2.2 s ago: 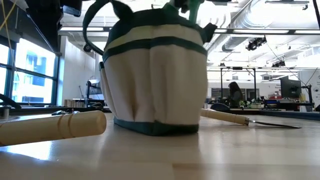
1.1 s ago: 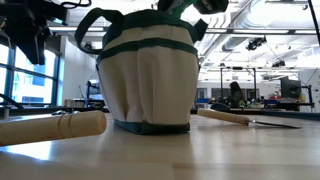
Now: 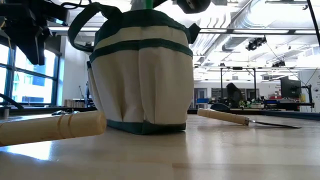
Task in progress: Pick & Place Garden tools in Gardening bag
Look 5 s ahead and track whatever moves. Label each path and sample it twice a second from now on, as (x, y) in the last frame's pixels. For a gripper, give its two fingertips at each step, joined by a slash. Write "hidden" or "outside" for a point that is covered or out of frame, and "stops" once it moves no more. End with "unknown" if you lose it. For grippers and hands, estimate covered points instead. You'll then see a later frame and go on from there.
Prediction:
beige and green canvas gardening bag: (142, 71) (137, 73) (137, 73) (137, 73) (138, 73) (142, 73) (149, 71) (154, 69) stops
spray bottle with green nozzle: (144, 17) (150, 28) (141, 25) (144, 26) (150, 26) (157, 27) hidden hidden hidden hidden hidden
robot's left gripper: (44, 56)/(38, 55) (44, 56)/(38, 55) (44, 56)/(38, 55) (44, 56)/(38, 55) (44, 56)/(38, 55) (43, 56)/(37, 55) (43, 56)/(37, 55) (43, 56)/(37, 55) (43, 56)/(38, 55) (52, 54)/(49, 50) (58, 53)/(53, 50)
robot's right gripper: outside/(145, 12) (126, 42)/(142, 56) (119, 15)/(132, 29) (124, 27)/(138, 40) (127, 12)/(142, 28) (147, 13)/(163, 29) outside/(182, 9) outside outside outside outside

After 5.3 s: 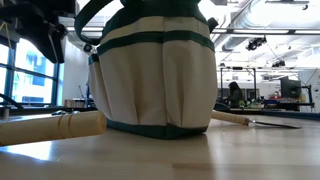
dark-handled pruning shears: (66, 114) (66, 114) (66, 114) (66, 114) (66, 114) (64, 109) (61, 97) (65, 90) (72, 84) (80, 74) (87, 53)
robot's left gripper: (65, 55)/(58, 54) (72, 73)/(58, 77) (63, 98)/(41, 102) (62, 104)/(45, 105) (62, 111)/(50, 111) (54, 117)/(51, 118) (60, 93)/(57, 94) (57, 87)/(53, 87) (75, 72)/(72, 73) (90, 65)/(88, 65) (95, 39)/(93, 39)
robot's right gripper: outside outside (241, 4)/(244, 6) outside outside outside outside outside outside outside outside

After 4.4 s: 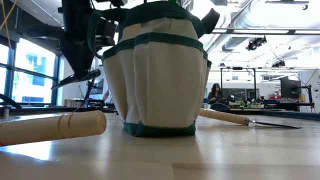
dark-handled pruning shears: (77, 79) (88, 56) (82, 44) hidden hidden hidden hidden hidden hidden hidden (149, 3)
robot's left gripper: (85, 70)/(83, 70) (98, 41)/(95, 41) (89, 13)/(87, 12) outside outside outside outside outside outside outside outside

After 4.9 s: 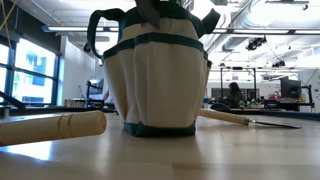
beige and green canvas gardening bag: (157, 69) (160, 76) (163, 81) (167, 80) (171, 80) (170, 80) (175, 80) (186, 78) (185, 79) stops
spray bottle with green nozzle: (173, 29) (178, 31) (185, 33) (199, 34) (210, 35) (210, 36) (216, 39) (230, 44) (228, 42) (225, 41) (224, 40)
dark-handled pruning shears: (147, 0) (156, 12) (166, 23) (184, 26) (200, 28) (202, 28) (219, 33) (232, 40) (230, 39) (228, 38) (226, 38)
robot's right gripper: outside outside outside outside outside/(187, 1) outside (215, 10)/(217, 12) (236, 27)/(238, 28) (235, 32)/(237, 34) (225, 11)/(232, 19) outside

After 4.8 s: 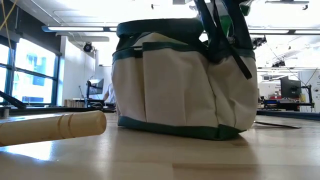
beige and green canvas gardening bag: (185, 82) (185, 82) (185, 82) (184, 81) (181, 76) (172, 70) (166, 69) stops
dark-handled pruning shears: (226, 38) (226, 38) (226, 38) (227, 38) (234, 36) hidden hidden hidden hidden hidden hidden
robot's left gripper: outside outside (106, 35)/(99, 30) (128, 76)/(125, 73) (119, 88)/(109, 81) (108, 58)/(80, 32) (95, 64)/(72, 50) (123, 27)/(118, 22) (126, 50)/(129, 46) (132, 87)/(134, 87) (129, 94)/(133, 92)
robot's right gripper: outside/(228, 2) outside outside outside (225, 95)/(225, 95) (242, 92)/(242, 92) (278, 86)/(278, 86) outside/(307, 1) outside outside outside

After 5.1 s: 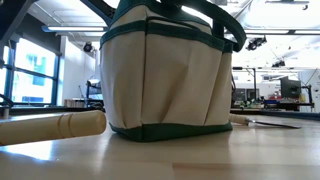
robot's left gripper: (130, 94)/(134, 93) (134, 94)/(137, 93) (137, 95)/(141, 94) (132, 105)/(136, 104) (134, 109)/(138, 109) (136, 104)/(140, 105) (135, 104)/(139, 105) (129, 118)/(133, 119) (122, 115)/(122, 115) (94, 51)/(94, 51) outside

